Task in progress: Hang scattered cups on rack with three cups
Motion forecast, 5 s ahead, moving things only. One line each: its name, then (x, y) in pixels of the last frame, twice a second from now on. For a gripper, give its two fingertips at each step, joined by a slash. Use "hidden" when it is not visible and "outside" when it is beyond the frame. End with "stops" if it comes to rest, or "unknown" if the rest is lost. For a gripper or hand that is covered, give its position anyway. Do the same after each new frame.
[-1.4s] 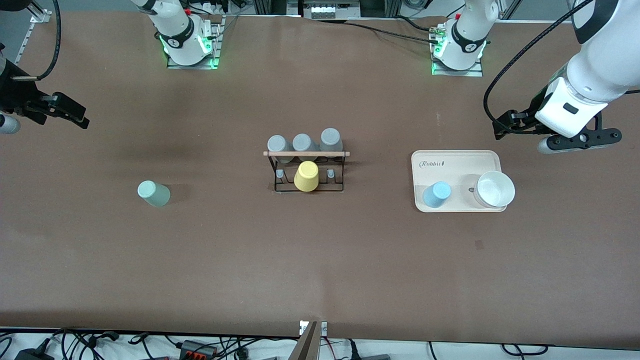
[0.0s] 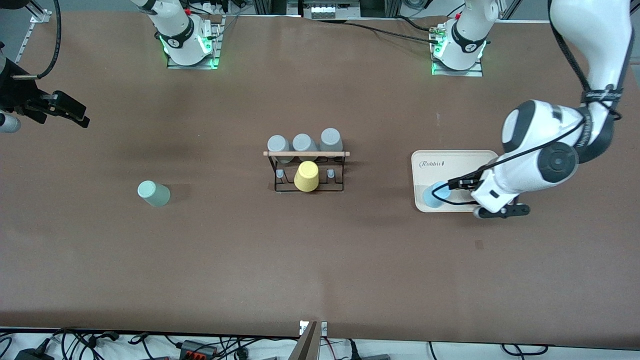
light blue cup: (436, 194) (436, 194) (436, 194) (436, 194) (429, 191) (400, 174) (365, 160) (346, 163) (337, 169) (333, 172) (333, 175)
mint green cup: (154, 193) (154, 193) (154, 193) (154, 193) (154, 193) (154, 193) (154, 193) (154, 193) (154, 193) (162, 192) (188, 189)
robot's left gripper: (451, 187)/(480, 184) (429, 184)/(457, 182) (426, 188)/(453, 185) (431, 190)/(454, 189) (426, 187)/(445, 185) (396, 169)/(416, 163) (361, 159)/(376, 146) (342, 167)/(356, 152) (334, 172)/(348, 158) (329, 172)/(344, 159) (326, 168)/(342, 157)
robot's right gripper: (46, 121)/(86, 124) (48, 122)/(87, 126) (48, 122)/(87, 126) (48, 122)/(87, 126) (48, 122)/(87, 126) (74, 144)/(109, 148) (98, 175)/(129, 177) (126, 189)/(153, 190) (136, 190)/(160, 191) (140, 194)/(159, 194) (154, 193)/(175, 194)

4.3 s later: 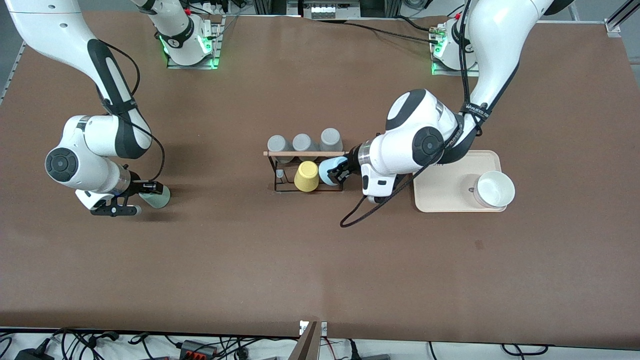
mint green cup: (154, 193) (180, 190) (206, 187) (231, 185) (249, 183) (268, 181) (281, 180) stops
robot's left gripper: (330, 173)/(344, 160) (325, 168)/(341, 157) (329, 173)/(349, 159) (411, 180)/(439, 165) (486, 156)/(522, 152) (487, 144)/(525, 140) (503, 137)/(542, 136) (509, 135)/(548, 133) stops
robot's right gripper: (140, 192)/(158, 192) (146, 196)/(166, 195) (178, 188)/(200, 189) (219, 174)/(241, 177) (251, 163)/(272, 168) (266, 168)/(286, 173) (270, 173)/(289, 178) (267, 174)/(292, 180) (224, 183)/(256, 188) (122, 180)/(157, 187) (52, 152)/(93, 157)

